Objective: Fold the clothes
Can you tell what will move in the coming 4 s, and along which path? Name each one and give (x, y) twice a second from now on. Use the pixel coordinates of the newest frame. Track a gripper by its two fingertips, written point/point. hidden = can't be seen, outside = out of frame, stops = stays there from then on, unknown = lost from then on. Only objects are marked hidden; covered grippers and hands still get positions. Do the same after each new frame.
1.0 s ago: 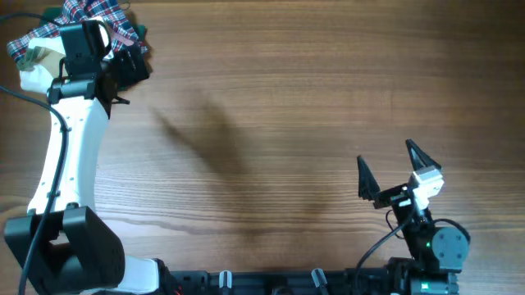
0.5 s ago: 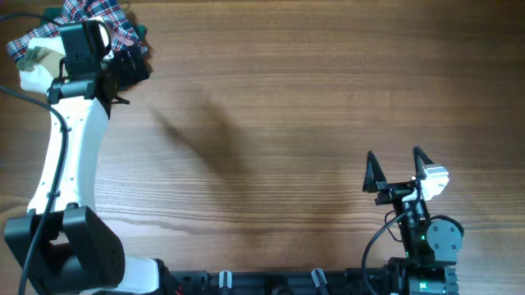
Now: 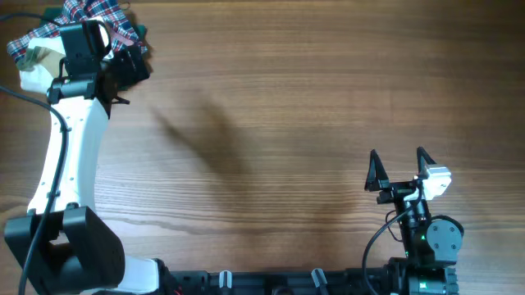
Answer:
robot's left gripper: (94, 72)/(136, 60) (94, 72)/(136, 60) (113, 78)/(153, 67) (136, 116)/(177, 113) (149, 143)/(190, 148) (152, 150)/(194, 158) (150, 155)/(192, 160) stops

